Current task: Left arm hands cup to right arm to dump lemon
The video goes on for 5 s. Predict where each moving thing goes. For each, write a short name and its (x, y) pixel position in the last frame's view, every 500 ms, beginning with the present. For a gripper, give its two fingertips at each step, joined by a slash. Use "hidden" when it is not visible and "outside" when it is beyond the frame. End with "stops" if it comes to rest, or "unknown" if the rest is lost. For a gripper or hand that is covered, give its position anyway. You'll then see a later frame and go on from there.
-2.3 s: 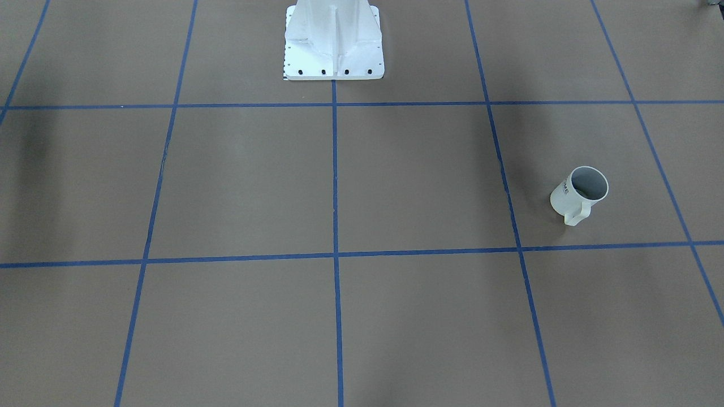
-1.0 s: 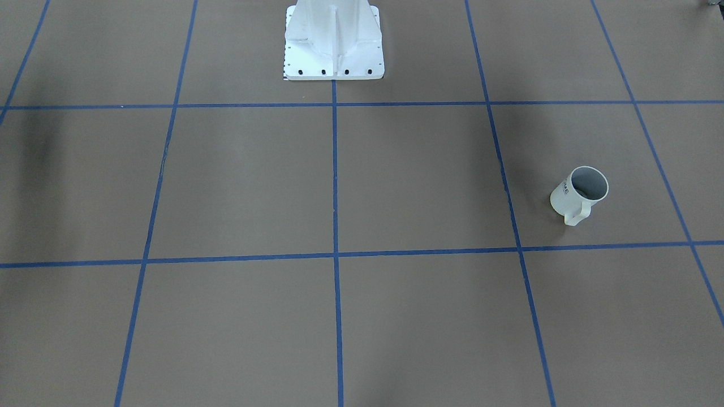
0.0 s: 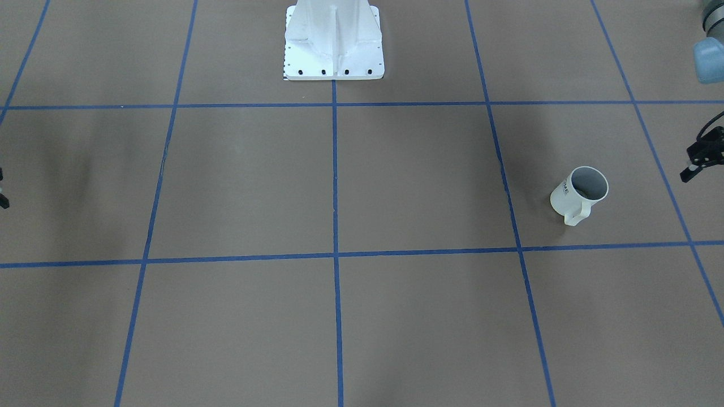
white mug: (579, 194) (579, 194) (578, 193) (578, 190) (572, 186) (559, 179) (525, 188) (480, 205) (436, 211) (392, 216) (348, 221)
robot's left gripper: outside/(683, 180) (658, 197)/(619, 187) (632, 193)/(594, 187) (616, 188)/(591, 183) (598, 186)/(596, 185) (588, 174)/(586, 174) (549, 173)/(548, 173) (505, 189)/(504, 189) (441, 214)/(439, 214) (383, 210)/(382, 210) (369, 205)/(368, 206)
robot's right gripper: (8, 207)/outside (52, 207)/outside (57, 206)/(2, 237) (57, 205)/(2, 236) (58, 205)/(3, 236) (73, 205)/(19, 241) (125, 223)/(73, 252) (232, 216)/(180, 243) (283, 204)/(232, 226) (305, 201)/(257, 218) (322, 187)/(278, 201)

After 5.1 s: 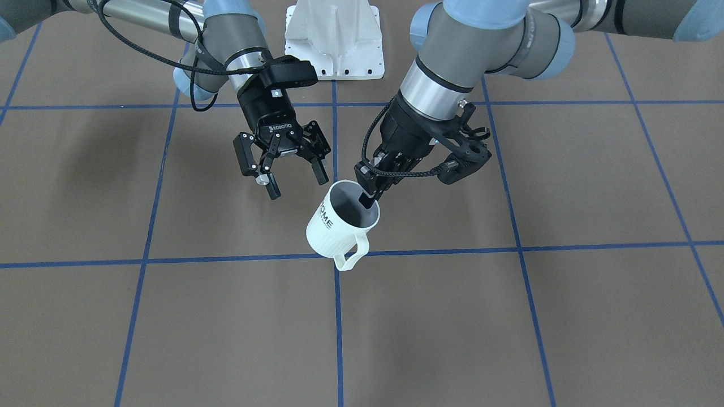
white mug: (343, 222) (328, 208) (318, 196) (310, 184) (306, 179) (306, 177) (306, 176) (290, 177) (265, 183) (194, 207) (116, 195)
yellow lemon: hidden hidden hidden hidden hidden hidden hidden hidden (265, 189) (201, 211) hidden
robot's left gripper: (367, 204)/(366, 204) (352, 192)/(351, 192) (341, 178)/(339, 178) (335, 170)/(333, 170) (332, 162)/(331, 163) (331, 161)/(330, 162) (347, 157)/(322, 160) (400, 159)/(357, 162) (483, 185)/(442, 187) (582, 208)/(539, 203) (640, 201)/(593, 192)
robot's right gripper: (323, 185)/(279, 199) (326, 183)/(282, 197) (326, 182)/(282, 195) (325, 182)/(281, 195) (325, 182)/(281, 195) (325, 182)/(283, 195) (324, 183)/(285, 195) (323, 180)/(281, 193) (294, 193)/(243, 208) (229, 216)/(173, 229) (159, 210)/(101, 220)

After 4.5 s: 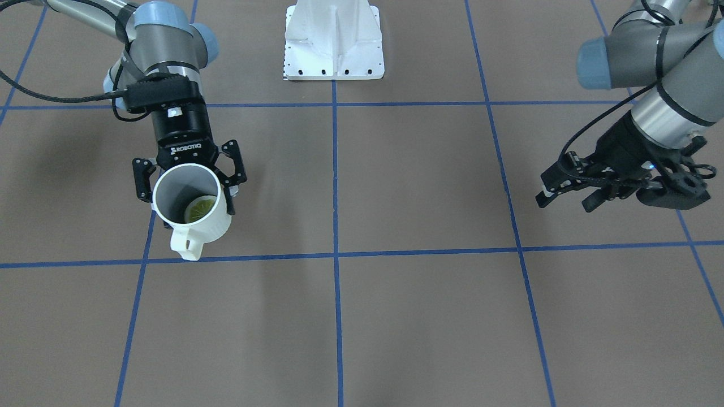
white mug: (193, 207) (116, 195) hidden hidden hidden hidden hidden hidden hidden hidden hidden
robot's left gripper: (582, 208)/(540, 203) (640, 201)/(593, 192) (651, 192)/(603, 182) (675, 184)/(626, 170) stops
robot's right gripper: (229, 216)/(173, 229) (158, 210)/(100, 220) (75, 174)/(21, 186) outside outside outside outside outside outside outside outside

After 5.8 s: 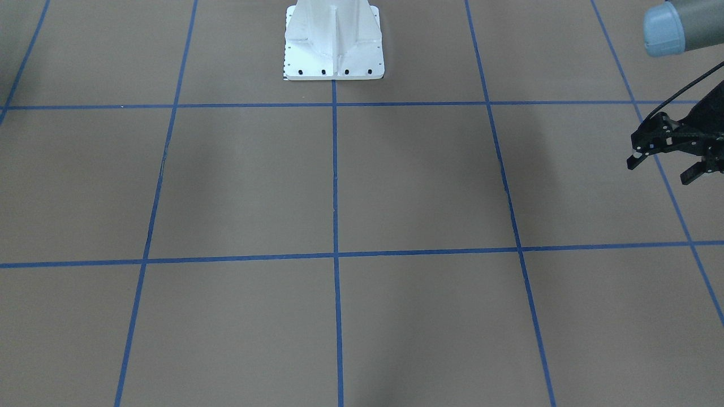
white mug: hidden hidden hidden hidden (1, 245) (46, 265) (108, 276) (179, 263) (251, 251) (305, 240) (315, 233)
robot's left gripper: (680, 181)/(630, 167) (679, 181)/(630, 167) (677, 181)/(628, 166) (673, 180)/(625, 166) (666, 180)/(618, 165) (641, 176)/(596, 164) (571, 168)/(526, 161) (510, 160)/(466, 160) (446, 187)/(400, 192) (422, 205)/(377, 212) (407, 206)/(360, 213)
robot's right gripper: outside outside outside outside outside (58, 271)/outside (164, 283)/(106, 306) (250, 280)/(198, 298) (303, 263)/(254, 276) (324, 249)/(279, 259) (338, 238)/(295, 247)

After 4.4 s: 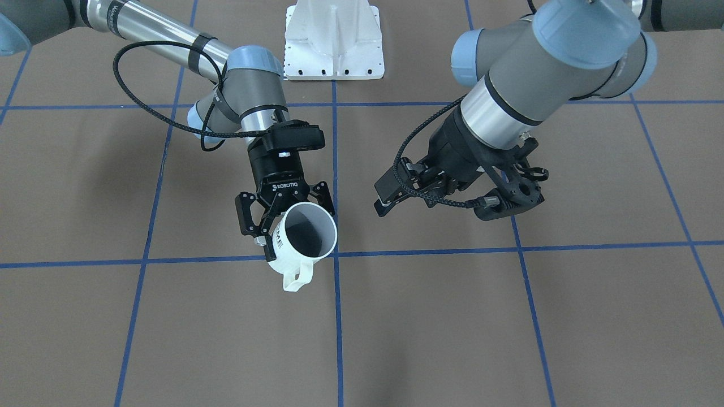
white mug: (302, 242) (313, 235) (323, 228) (331, 223) (331, 223) (331, 221) (330, 219) (330, 218) (333, 222) stops
robot's left gripper: (425, 203)/(380, 210) (411, 207)/(365, 215) (394, 205)/(353, 210) (376, 203)/(342, 205) (368, 204)/(347, 205) (365, 205)/(349, 205) (363, 205)/(350, 205) (359, 206)/(357, 206) (362, 211)/(360, 211) stops
robot's right gripper: (321, 251)/(275, 262) (334, 241)/(291, 251) (346, 233)/(304, 242) (349, 232)/(307, 240) (349, 231)/(306, 240) (348, 230)/(305, 239) (350, 227)/(307, 236) (347, 225)/(302, 233) (348, 210)/(300, 217) (345, 174)/(299, 180) (336, 124)/(287, 132)

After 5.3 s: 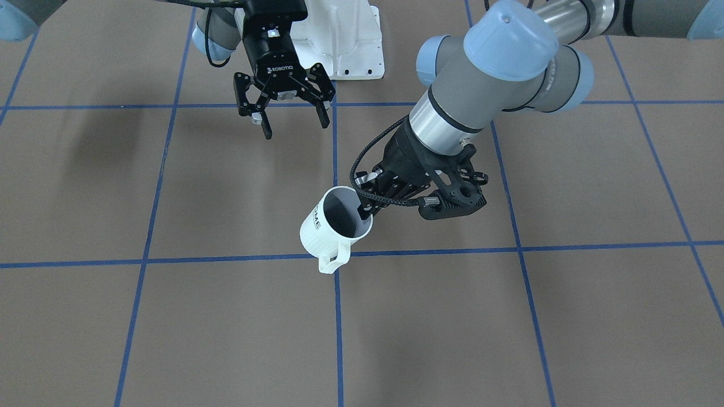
white mug: (336, 227) (350, 233) (364, 238) (399, 245) (457, 245) (515, 226) (572, 207) (593, 191) (598, 187) stops
robot's left gripper: (364, 215)/(363, 215) (367, 216)/(366, 216) (378, 222)/(377, 222) (426, 231)/(424, 231) (485, 239)/(484, 239) (554, 226)/(552, 226) (602, 202)/(601, 202) (620, 184)/(619, 184) (624, 182)/(620, 182) (632, 182)/(617, 180) (718, 179)/(671, 173)
robot's right gripper: (326, 127)/(273, 137) (304, 151)/(247, 164) (258, 199)/(194, 213) (196, 245)/(128, 256) (134, 264)/(65, 276) (65, 256)/outside outside outside outside outside outside

